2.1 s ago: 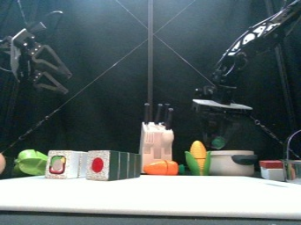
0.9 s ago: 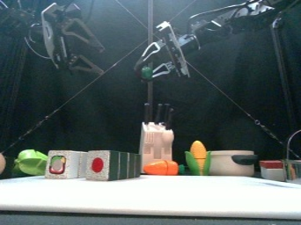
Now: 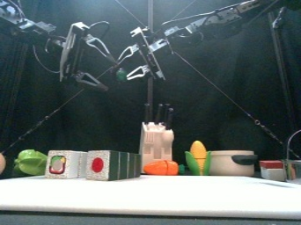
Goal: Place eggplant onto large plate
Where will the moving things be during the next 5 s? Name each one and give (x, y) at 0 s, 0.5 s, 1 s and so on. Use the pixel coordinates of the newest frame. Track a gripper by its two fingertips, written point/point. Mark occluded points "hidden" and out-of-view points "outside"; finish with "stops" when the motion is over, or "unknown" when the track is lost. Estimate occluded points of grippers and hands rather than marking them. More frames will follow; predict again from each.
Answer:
purple toy eggplant: (122, 76) (120, 78) (118, 81) (117, 83) (112, 82) (105, 88) (89, 111) (74, 134) hidden hidden hidden
robot's left gripper: (107, 86)/(116, 65) (115, 87)/(125, 67) (117, 89)/(126, 70) (115, 90)/(123, 75) (109, 86)/(115, 72) (103, 94)/(110, 81) (80, 117)/(89, 106) (66, 141)/(80, 132) (56, 159)/(77, 148) (68, 144)/(85, 133) (84, 103)/(90, 90)
robot's right gripper: (114, 63)/(123, 78) (111, 63)/(120, 77) (109, 66)/(119, 80) (108, 66)/(118, 81) (108, 66)/(119, 83) (108, 68)/(120, 85) (113, 68)/(125, 86) (116, 69)/(127, 87) (114, 71)/(126, 89) (114, 73)/(126, 91) (123, 62)/(134, 84)

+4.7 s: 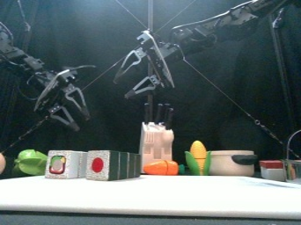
robot's left gripper: (78, 126)/(90, 114) (90, 87)/(89, 72) (93, 72)/(84, 53) (91, 89)/(88, 73) (93, 80)/(86, 67) (83, 83)/(77, 71) (80, 86)/(75, 74) (78, 90)/(72, 78) (77, 91)/(71, 79) (76, 92)/(70, 81) (75, 93)/(69, 82)
robot's right gripper: (116, 71)/(128, 90) (135, 58)/(146, 83) (165, 86)/(182, 106) (168, 91)/(187, 109) (167, 94)/(186, 112) (153, 101)/(174, 118) (150, 106)/(176, 123) (115, 114)/(149, 128) (107, 129)/(145, 142) (103, 152)/(144, 162) (107, 155)/(148, 163)

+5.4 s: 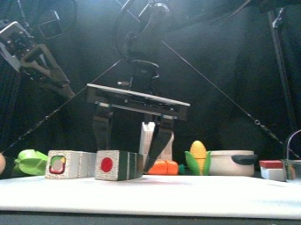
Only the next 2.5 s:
green sushi roll with red center: (119, 165) (130, 165) (147, 156) (153, 155) (152, 160) (159, 165)
robot's right gripper: (110, 156)/(147, 163) (119, 153)/(151, 159) (134, 148)/(170, 152) (136, 147)/(174, 152) (138, 154)/(176, 160) (136, 156)/(183, 163)

